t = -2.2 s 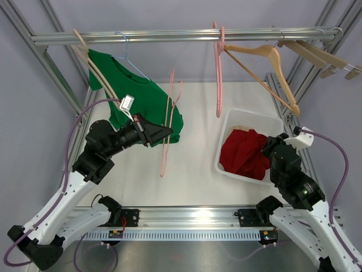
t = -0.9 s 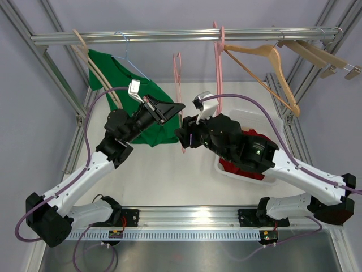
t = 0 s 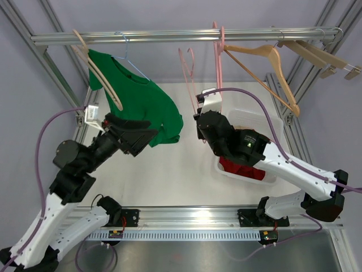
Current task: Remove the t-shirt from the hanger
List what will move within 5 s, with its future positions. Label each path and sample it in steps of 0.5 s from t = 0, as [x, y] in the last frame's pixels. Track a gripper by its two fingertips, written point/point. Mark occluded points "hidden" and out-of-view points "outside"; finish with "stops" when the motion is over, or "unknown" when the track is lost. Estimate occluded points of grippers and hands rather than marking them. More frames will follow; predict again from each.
thin pink wire hanger: [191, 91] [192, 75] [185, 78] [185, 75] [186, 69] [184, 72] [188, 72] [185, 73] [188, 73] [187, 73] [184, 73]
robot's left gripper: [151, 121]/[157, 129] [130, 157]/[142, 170] [131, 162]/[144, 174] [130, 161]/[143, 173] [129, 160]/[143, 172] [129, 160]/[142, 171] stops
robot's right gripper: [201, 120]/[201, 120] [199, 99]/[199, 99] [191, 102]/[191, 102] [192, 100]/[192, 100] [193, 94]/[193, 94] [190, 97]/[190, 97] [189, 95]/[200, 93] [178, 96]/[202, 88] [145, 91]/[154, 84] [149, 93]/[161, 85] [146, 96]/[153, 90]

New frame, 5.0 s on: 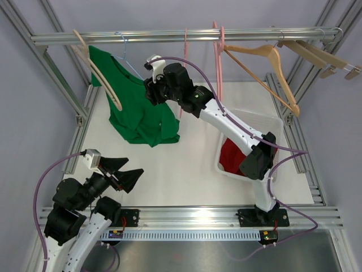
green t-shirt: [135, 102] [133, 101] [133, 101] [136, 100] [143, 103] [151, 112] [151, 113] [152, 112] [154, 116] [153, 113] [152, 113]
light blue wire hanger: [123, 67] [122, 67] [122, 67] [130, 67] [141, 67] [150, 75] [147, 70] [148, 68] [154, 73] [149, 63] [149, 67]
robot's left gripper: [128, 158]/[142, 169] [128, 158]/[142, 169] [128, 158]/[142, 168] [129, 158]/[143, 167] [132, 142]/[146, 147] [141, 118]/[153, 116] [145, 103]/[156, 100] [140, 103]/[150, 100] [145, 94]/[157, 90] [146, 90]/[157, 85] [143, 83]/[153, 77]
robot's right gripper: [146, 96]/[153, 90] [147, 96]/[149, 95] [145, 96]/[149, 93] [152, 95]/[152, 95] [159, 91]/[159, 91] [164, 99]/[164, 99] [162, 95]/[162, 95] [161, 83]/[161, 83] [167, 94]/[167, 94] [163, 81]/[163, 81] [161, 86]/[161, 86]

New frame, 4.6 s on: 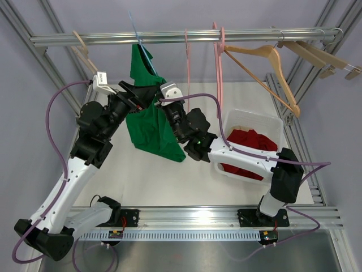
green t-shirt: [152, 112] [152, 113] [152, 115] [149, 119] [143, 122] [144, 125] [143, 130] [139, 132] [143, 140] [144, 147] [139, 149]
light blue wire hanger: [148, 60] [150, 69] [146, 75] [143, 83] [131, 92] [130, 97] [125, 111] [118, 138] [118, 169] [117, 188] [114, 192]
robot's left gripper: [145, 90]/[157, 85] [142, 80]/[153, 73] [147, 74]/[155, 68] [153, 80]/[153, 80] [141, 91]/[142, 91] [142, 98]/[142, 98] [138, 114]/[138, 114] [128, 128]/[128, 128] [126, 182]/[126, 182] [126, 189]/[126, 189] [122, 195]/[122, 196]
robot's right gripper: [161, 80]/[161, 80] [162, 87]/[162, 87] [163, 100]/[163, 100] [162, 111]/[162, 111] [160, 139]/[180, 123] [152, 171]/[161, 160] [156, 190]/[156, 190] [166, 174]/[166, 174] [160, 129]/[160, 129] [145, 135]/[154, 123] [131, 142]/[131, 142]

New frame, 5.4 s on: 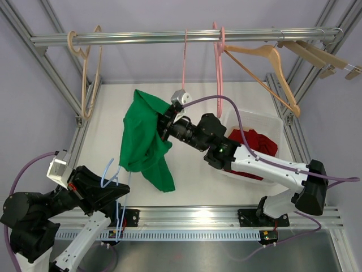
green t-shirt: [146, 138] [157, 105] [193, 120] [222, 117] [250, 106] [254, 138] [253, 149] [253, 148] [254, 147] [257, 146] [257, 146]
light blue wire hanger: [119, 186] [115, 170] [119, 167] [116, 166] [117, 162] [121, 160] [128, 155] [138, 149] [138, 143] [141, 147] [133, 139]
robot's left gripper: [128, 187]/[128, 188] [118, 173]/[118, 173] [127, 176]/[127, 176] [102, 179]/[102, 179] [105, 174]/[105, 175] [109, 171]/[109, 172] [115, 167]/[116, 167] [126, 157]/[126, 158] [126, 150]/[126, 150] [129, 155]/[129, 155] [126, 164]/[133, 170]
robot's right gripper: [141, 118]/[141, 118] [154, 87]/[154, 87] [208, 81]/[208, 81] [235, 85]/[235, 85] [266, 71]/[266, 71] [272, 104]/[272, 104] [254, 137]/[254, 137] [254, 123]/[271, 134] [226, 126]/[241, 128] [154, 142]/[169, 135] [148, 126]/[148, 126]

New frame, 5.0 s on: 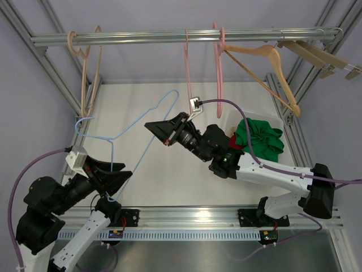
light blue wire hanger: [132, 138] [122, 123] [127, 131] [117, 130] [96, 123] [126, 108] [136, 76] [134, 69] [133, 73] stops
robot's left gripper: [125, 164]/[132, 171] [119, 170]/[124, 176] [110, 168]/[114, 173] [117, 168]/[117, 168] [91, 156]/[92, 156] [121, 128]/[121, 128] [135, 92]/[135, 92] [130, 86]/[130, 86] [132, 91]/[132, 91] [118, 97]/[140, 94] [100, 117]/[122, 117]
robot's right gripper: [147, 124]/[147, 124] [138, 110]/[138, 110] [143, 116]/[143, 116] [143, 118]/[143, 118] [138, 128]/[147, 124] [170, 139]/[180, 129] [182, 154]/[193, 143] [186, 157]/[197, 146] [185, 157]/[196, 146] [184, 157]/[196, 146] [213, 147]/[225, 136]

